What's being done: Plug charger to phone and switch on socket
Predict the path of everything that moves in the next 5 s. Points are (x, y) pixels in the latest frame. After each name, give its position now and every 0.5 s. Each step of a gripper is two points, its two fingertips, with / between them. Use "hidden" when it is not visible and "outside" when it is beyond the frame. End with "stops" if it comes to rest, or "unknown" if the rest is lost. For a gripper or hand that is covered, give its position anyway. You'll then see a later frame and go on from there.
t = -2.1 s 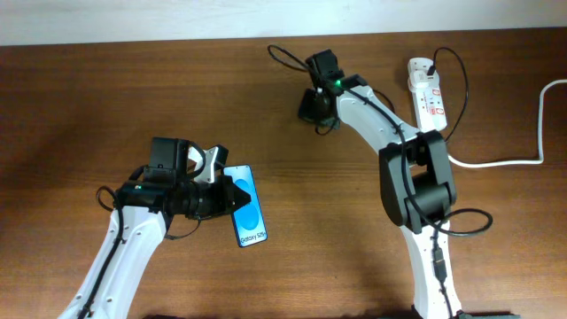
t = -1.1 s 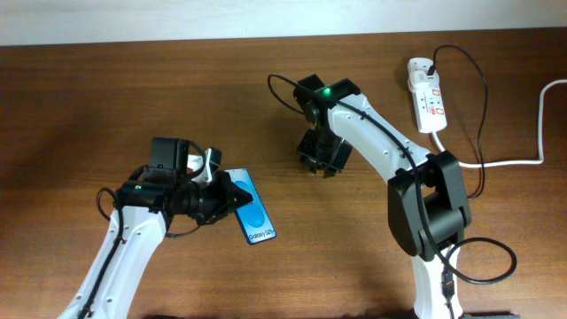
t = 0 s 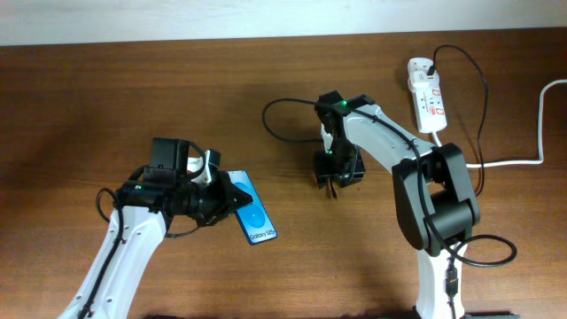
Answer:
blue Galaxy phone: (248, 207) (248, 207) (248, 207) (249, 207) (249, 207) (249, 207) (244, 204) (243, 203) (244, 189) (244, 179) (243, 173)
black charger cable: (479, 146) (479, 146) (479, 146) (464, 162) (470, 173) (470, 173) (459, 177) (447, 177) (442, 180) (434, 183) (424, 187)
robot's left gripper: (249, 201)/(250, 200) (249, 201)/(250, 200) (249, 201)/(250, 200) (250, 200)/(251, 200) (250, 200)/(251, 199) (250, 200)/(251, 199) (244, 197)/(244, 196) (244, 197)/(244, 196) (241, 192)/(241, 191) (239, 167)/(239, 165) (235, 165)/(235, 163)
robot's right gripper: (320, 187)/(341, 186) (327, 187)/(334, 188) (319, 182)/(319, 182) (356, 194)/(356, 195) (308, 145)/(319, 167) (322, 167)/(352, 174) (320, 206)/(339, 212) (323, 209)/(323, 210) (318, 176)/(318, 176) (313, 156)/(313, 156) (313, 148)/(313, 148)

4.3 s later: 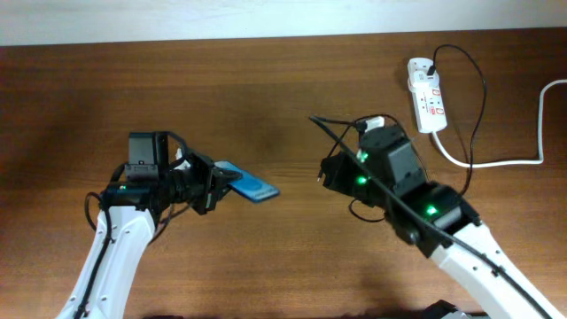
blue Galaxy phone: (245, 181) (244, 175) (243, 170) (242, 165) (242, 165) (241, 164) (241, 164) (241, 161) (245, 169) (232, 166) (229, 176)
black charger cable: (439, 182) (428, 185) (418, 189) (408, 192) (408, 193) (404, 191) (403, 191) (397, 191) (390, 188) (388, 183) (384, 184)
robot's left gripper: (240, 178)/(240, 176) (237, 166)/(237, 164) (235, 165)/(234, 163) (235, 165)/(234, 163) (234, 164)/(234, 163) (234, 164)/(234, 163) (233, 164)/(233, 163) (232, 164)/(232, 163) (232, 172)/(232, 170) (233, 157)/(234, 156) (235, 163)/(235, 163)
robot's right gripper: (324, 165)/(325, 165) (314, 148)/(314, 148) (298, 148)/(299, 148) (292, 152)/(293, 153) (289, 151)/(289, 151) (283, 150)/(283, 150) (279, 150)/(279, 150) (266, 145)/(267, 146) (288, 144)/(288, 144) (341, 184)/(342, 184) (376, 236)/(431, 238)

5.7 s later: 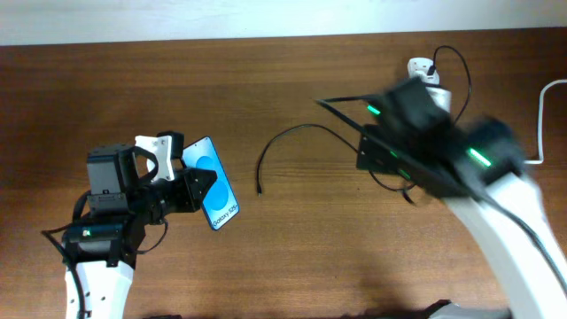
blue Galaxy phone: (210, 183) (210, 185) (207, 184) (205, 186) (204, 186) (205, 186) (205, 187) (206, 187) (206, 187) (206, 187) (196, 188)
black charger cable: (383, 185) (383, 185) (381, 184) (382, 184) (381, 186) (387, 201) (397, 206) (399, 183) (405, 181) (391, 179) (377, 188)
robot's right gripper: (372, 146)/(422, 153) (336, 137)/(336, 137) (288, 143)/(300, 134) (294, 145)/(296, 119) (305, 139)/(309, 118) (314, 129)/(314, 129) (347, 170)/(355, 169) (326, 156)/(355, 139) (290, 174)/(306, 144) (257, 146)/(283, 124) (335, 106)/(369, 102)

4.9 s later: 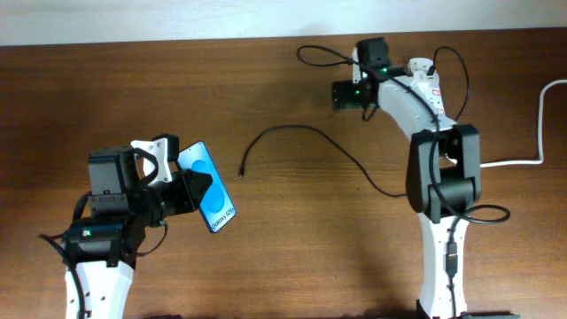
blue Galaxy phone: (206, 187) (153, 191) (141, 191) (138, 191) (136, 191) (136, 191) (136, 191) (136, 191) (136, 191) (136, 191) (156, 189)
black charger cable: (377, 188) (377, 188) (377, 188) (377, 188) (377, 188) (393, 196) (422, 209) (428, 208) (436, 209) (443, 210) (448, 211)
robot's left gripper: (208, 179)/(209, 179) (152, 182)/(153, 181) (141, 185)/(142, 184) (137, 184)/(138, 183) (135, 185)/(135, 184) (135, 186)/(135, 184) (135, 185)/(135, 184) (134, 186)/(136, 184) (134, 186)/(136, 184) (134, 186)/(136, 184) (146, 181)/(147, 180)
robot's right gripper: (335, 102)/(369, 99) (293, 147)/(307, 125) (266, 163)/(257, 137) (250, 161)/(243, 147) (241, 163)/(238, 155) (246, 172)/(243, 164) (262, 191)/(260, 185) (270, 183)/(267, 170) (280, 177)/(278, 168) (278, 176)/(278, 176) (304, 201)/(304, 201)

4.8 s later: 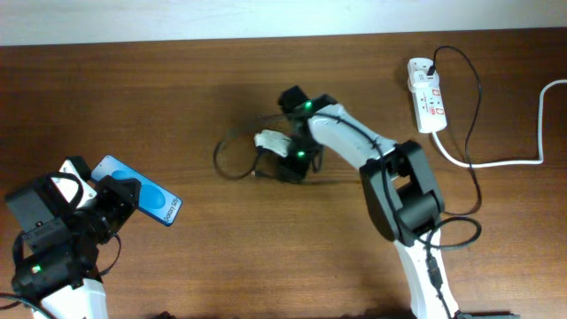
blue Galaxy phone: (136, 191) (186, 187) (214, 180) (217, 174) (203, 176) (200, 177) (192, 181) (190, 184) (190, 184) (191, 184) (200, 168)
black charger cable: (443, 211) (456, 211) (461, 208) (461, 208) (461, 204) (461, 203) (461, 203) (461, 203) (461, 203) (459, 200) (446, 204)
robot's left gripper: (136, 185)/(137, 183) (187, 180)/(188, 179) (216, 172)/(216, 171) (218, 167)/(220, 165) (204, 171)/(206, 169) (201, 171)/(203, 170) (191, 177)/(193, 174) (191, 178)/(193, 176) (191, 179)/(193, 176) (191, 178)/(193, 177) (201, 166)/(202, 165)
robot's right gripper: (286, 186)/(286, 185) (305, 201)/(306, 201) (330, 184)/(330, 184) (316, 187)/(344, 173) (310, 179)/(338, 159) (309, 206)/(328, 189) (310, 209)/(329, 193) (300, 202)/(313, 189) (302, 202)/(311, 193) (300, 214)/(300, 213) (302, 209)/(303, 208)

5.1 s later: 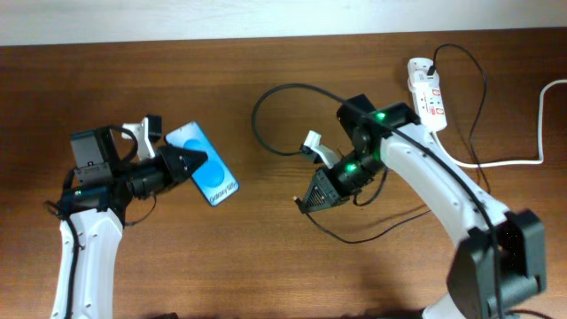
blue Galaxy phone: (202, 164) (203, 136) (208, 130) (214, 130) (219, 129) (222, 130) (224, 132) stops
black charger cable: (443, 206) (425, 211) (418, 211) (413, 211) (409, 210) (402, 209) (397, 208) stops
robot's left gripper: (204, 157)/(205, 156) (204, 122)/(204, 122) (225, 126)/(225, 126) (222, 126)/(223, 126) (222, 120)/(222, 120) (224, 119)/(224, 119) (227, 124)/(227, 123) stops
robot's right gripper: (303, 211)/(303, 210) (285, 202)/(285, 202) (278, 191)/(278, 191) (273, 187)/(273, 187) (271, 186)/(271, 186) (265, 190)/(265, 190) (258, 192)/(258, 192) (260, 191)/(260, 191) (269, 199)/(269, 199) (262, 202)/(262, 202) (258, 196)/(258, 196)

